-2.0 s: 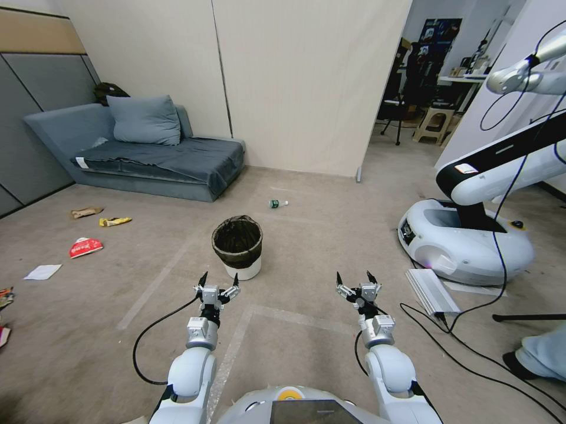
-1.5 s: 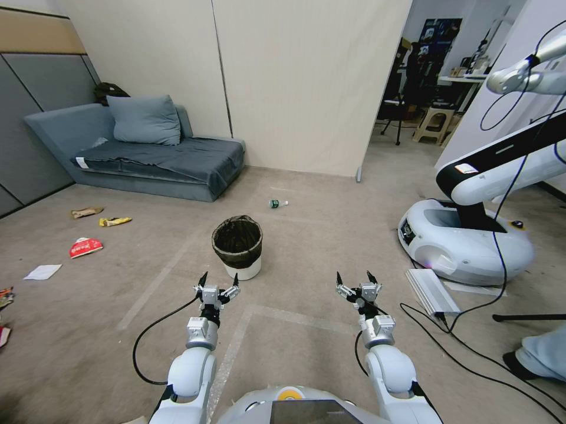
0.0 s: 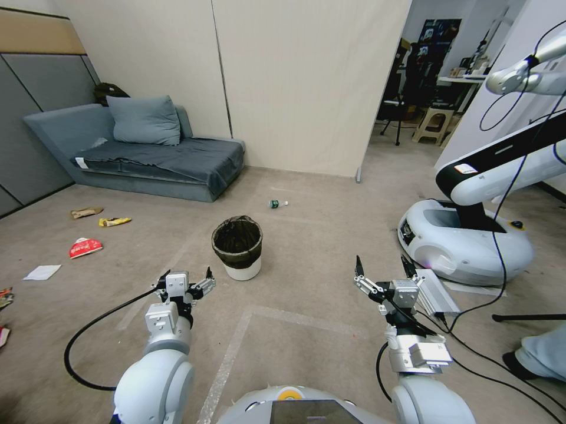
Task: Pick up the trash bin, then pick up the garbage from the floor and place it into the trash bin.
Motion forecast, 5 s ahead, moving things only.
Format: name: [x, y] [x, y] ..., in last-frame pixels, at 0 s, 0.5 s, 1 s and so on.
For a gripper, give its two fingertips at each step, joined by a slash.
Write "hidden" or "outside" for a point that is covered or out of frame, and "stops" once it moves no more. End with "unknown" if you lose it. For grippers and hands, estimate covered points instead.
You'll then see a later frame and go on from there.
white trash bin with black liner: [238, 247] [236, 256] [233, 266] [230, 276] [229, 286] [227, 293] stops
clear plastic bottle with green label: [278, 204] [277, 208] [277, 213] [277, 217] [278, 222] stops
robot's left gripper: [170, 272]/[209, 268] [171, 272]/[209, 268] [171, 272]/[209, 268] [171, 272]/[209, 268] [171, 272]/[210, 268] [171, 272]/[210, 268] [168, 275]/[206, 270] [165, 283]/[201, 275] [171, 292]/[205, 284] [185, 300]/[215, 291] [183, 307]/[212, 297]
robot's right gripper: [399, 256]/[356, 257] [398, 256]/[356, 258] [398, 256]/[356, 258] [397, 257]/[355, 258] [394, 258]/[353, 260] [392, 257]/[350, 260] [390, 257]/[349, 260] [387, 258]/[346, 262] stops

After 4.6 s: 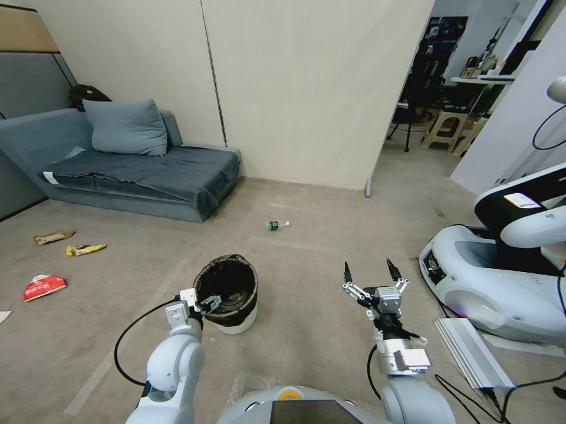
robot's left gripper: [186, 302]/[216, 293] [183, 308]/[212, 298] [190, 314]/[218, 302] [199, 314]/[217, 306] [205, 314]/[209, 312] [207, 315]/[208, 314] [206, 315]/[207, 314] [207, 303]/[207, 303] [199, 289]/[199, 289] [187, 283]/[187, 283] [182, 282]/[182, 281]

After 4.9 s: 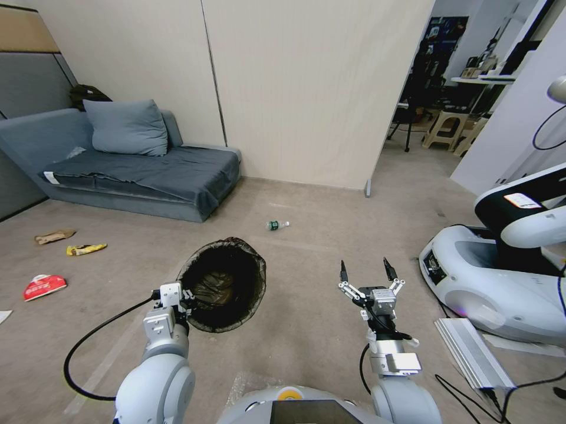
white trash bin with black liner: [221, 284] [219, 283] [218, 283] [218, 282] [218, 282] [218, 282] [218, 282] [216, 281] [209, 279] [201, 280] [201, 280]
clear plastic bottle with green label: [277, 225] [277, 234] [278, 243] [278, 255] [278, 271] [279, 286] stops
robot's left gripper: [182, 282]/[182, 281] [178, 280]/[178, 280] [178, 281]/[178, 281] [178, 281]/[179, 281] [179, 280]/[179, 280] [179, 280]/[179, 280] [180, 280]/[180, 280] [178, 279]/[179, 279] [166, 277]/[166, 277] [159, 279]/[159, 279] [159, 279]/[160, 279]
robot's right gripper: [381, 259]/[341, 263] [379, 260]/[339, 264] [379, 260]/[339, 264] [379, 260]/[339, 264] [379, 260]/[339, 264] [378, 260]/[339, 265] [373, 260]/[334, 266] [372, 260]/[333, 266] [367, 256]/[329, 264] [343, 243]/[313, 258] [321, 245]/[304, 266]

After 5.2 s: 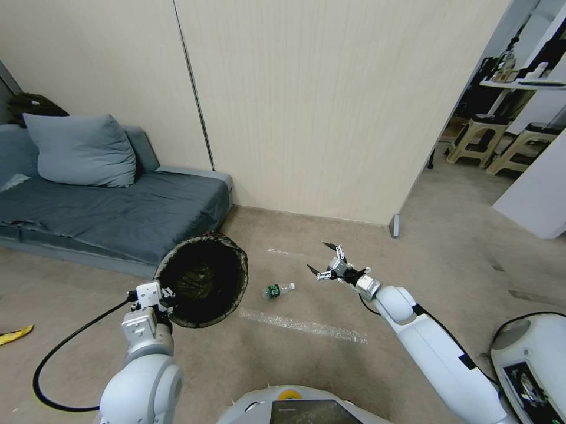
robot's right gripper: [322, 245]/[307, 266] [313, 258]/[304, 282] [309, 276]/[308, 302] [308, 288]/[312, 314] [288, 295]/[292, 321] [291, 287]/[292, 310] [295, 282]/[295, 304] [292, 282]/[291, 305] [291, 284]/[291, 305] [290, 282]/[289, 303] [288, 279]/[285, 299]

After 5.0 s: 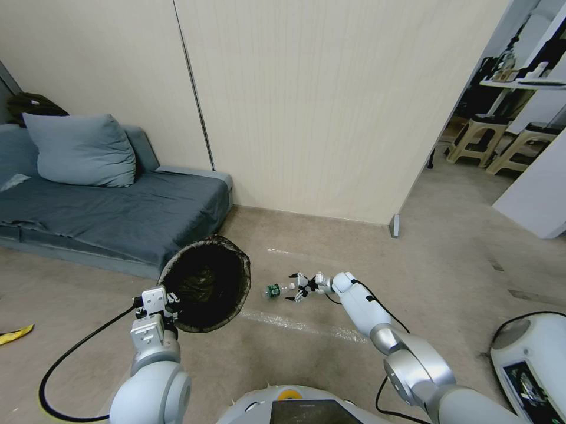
white trash bin with black liner: [203, 284] [203, 286] [204, 288] [204, 290] [203, 292] [203, 294] stops
robot's left gripper: [163, 284]/[163, 284] [163, 287]/[163, 287] [163, 288]/[164, 288] [163, 290]/[163, 290] [162, 292]/[162, 292] stops
robot's right gripper: [288, 279]/[285, 299] [286, 277]/[283, 297] [284, 276]/[279, 296] [282, 277]/[276, 296] [280, 278]/[274, 297] [278, 280]/[272, 298] [279, 282]/[273, 300] [281, 285]/[277, 293] [280, 287]/[280, 287] stops

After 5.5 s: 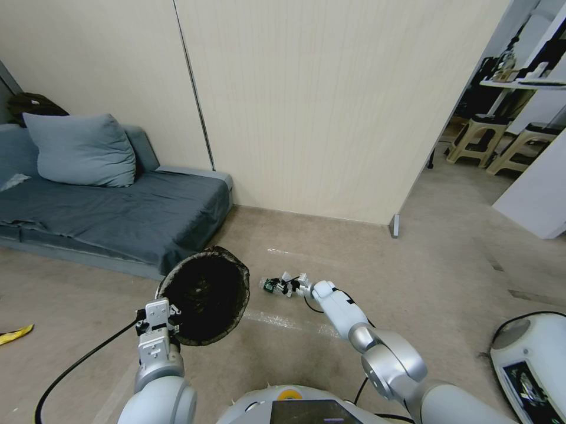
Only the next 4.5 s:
robot's right gripper: [270, 281]/[269, 283] [283, 273]/[275, 284] [284, 274]/[273, 289] [282, 275]/[271, 289] [282, 278]/[271, 292] [279, 281]/[268, 295] [283, 283]/[271, 296] [282, 286]/[272, 296] [279, 288]/[275, 292] [278, 289]/[276, 292]

